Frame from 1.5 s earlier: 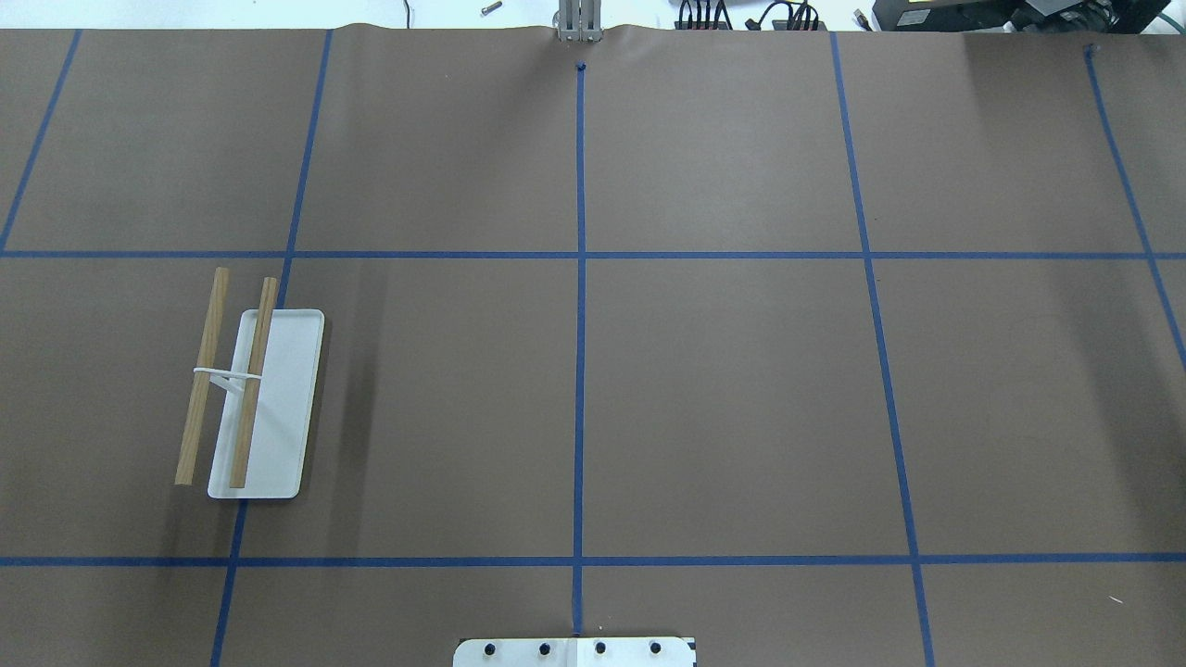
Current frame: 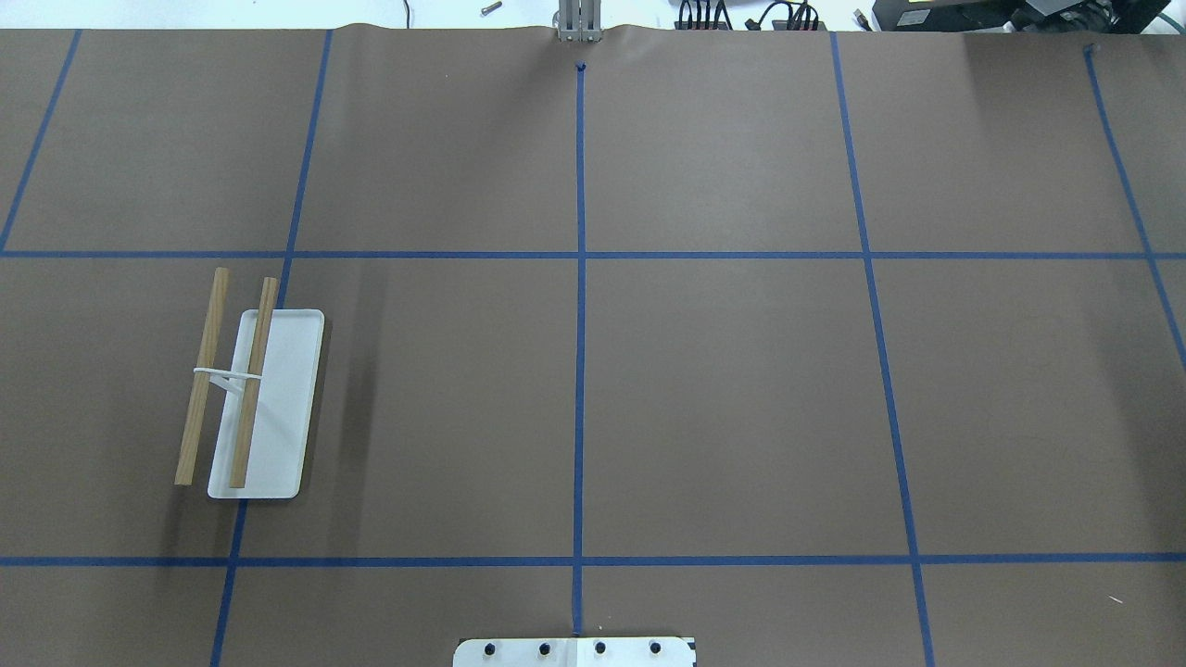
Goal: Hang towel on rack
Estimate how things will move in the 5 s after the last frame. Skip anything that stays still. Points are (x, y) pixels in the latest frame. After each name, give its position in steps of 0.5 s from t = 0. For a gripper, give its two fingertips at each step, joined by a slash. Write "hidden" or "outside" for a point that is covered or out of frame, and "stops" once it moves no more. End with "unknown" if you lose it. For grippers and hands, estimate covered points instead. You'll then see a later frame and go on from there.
blue and grey towel: hidden hidden hidden hidden hidden hidden hidden hidden hidden (1112, 286) (949, 210)
robot's right gripper: outside outside outside outside outside outside outside outside outside outside (1022, 112)/(1023, 112)

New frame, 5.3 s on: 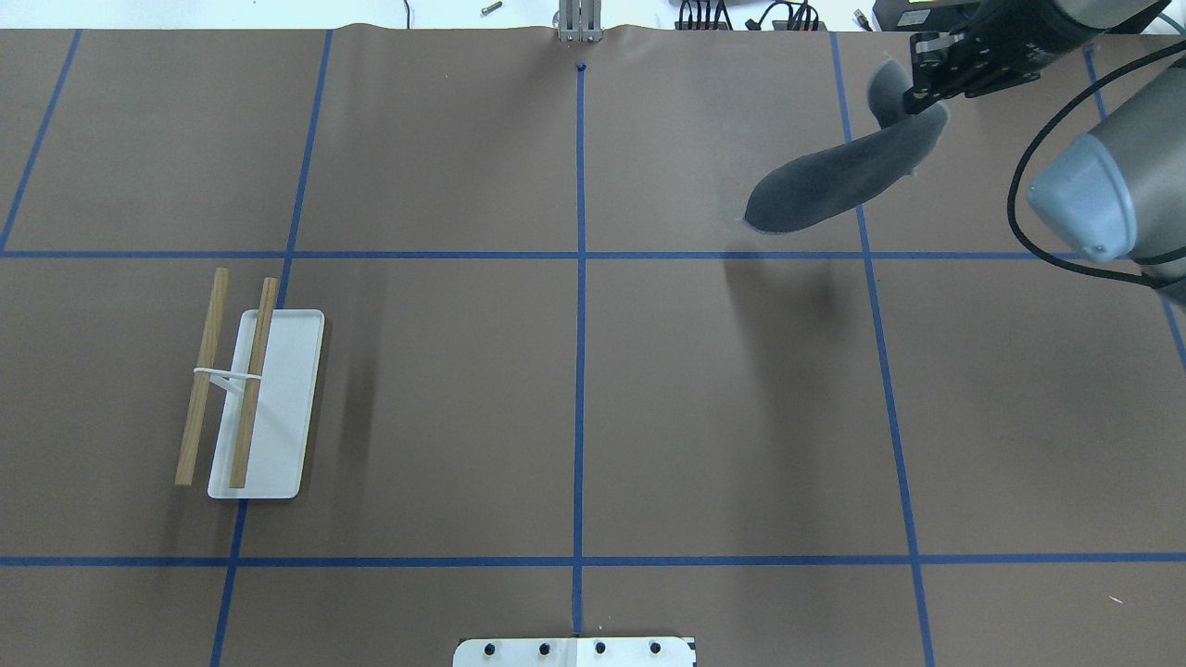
blue and grey towel: (849, 163) (772, 218) (715, 264) (656, 298) (607, 329) (580, 343) (567, 338) (561, 336) (558, 333) (550, 312) (542, 291)
robot's left gripper: outside outside (135, 123)/(186, 91) (334, 168)/(389, 133) (431, 217)/(485, 171) (483, 236)/(532, 189) (520, 262)/(563, 219) (535, 264)/(565, 235) (551, 251)/(552, 249) (550, 247)/(552, 246) (533, 220)/(534, 219)
robot's right gripper: (909, 105)/(910, 105) (816, 143)/(817, 143) (747, 196)/(747, 196) (669, 234)/(669, 234) (619, 277)/(619, 277) (582, 292)/(582, 292) (569, 283)/(569, 283) (562, 277)/(563, 277) (564, 275)/(564, 275) (561, 281)/(586, 273) (594, 257)/(673, 239)

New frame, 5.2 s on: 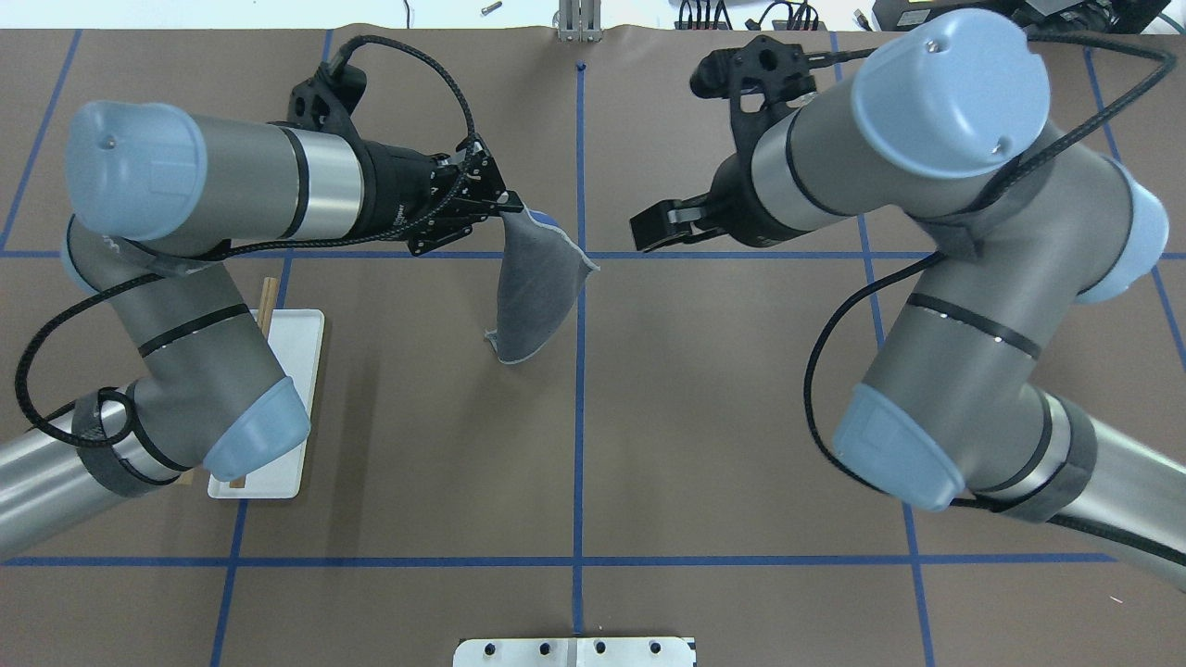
blue and grey towel: (539, 283) (431, 278) (326, 274) (276, 309) (247, 339) (231, 338) (254, 335) stops
robot's left gripper: (518, 206)/(519, 205) (400, 177)/(401, 176) (274, 205)/(275, 205) (195, 265)/(196, 264) (150, 311)/(151, 311) (83, 306)/(85, 305) (12, 291)/(57, 291) outside outside outside outside
robot's right gripper: (640, 242)/(720, 227) (786, 180)/(861, 170) (888, 178)/(960, 162) (919, 190)/(992, 173) (928, 195)/(1000, 178) (962, 201)/(1034, 182) (1039, 223)/(1112, 200) (1134, 244)/outside outside outside outside

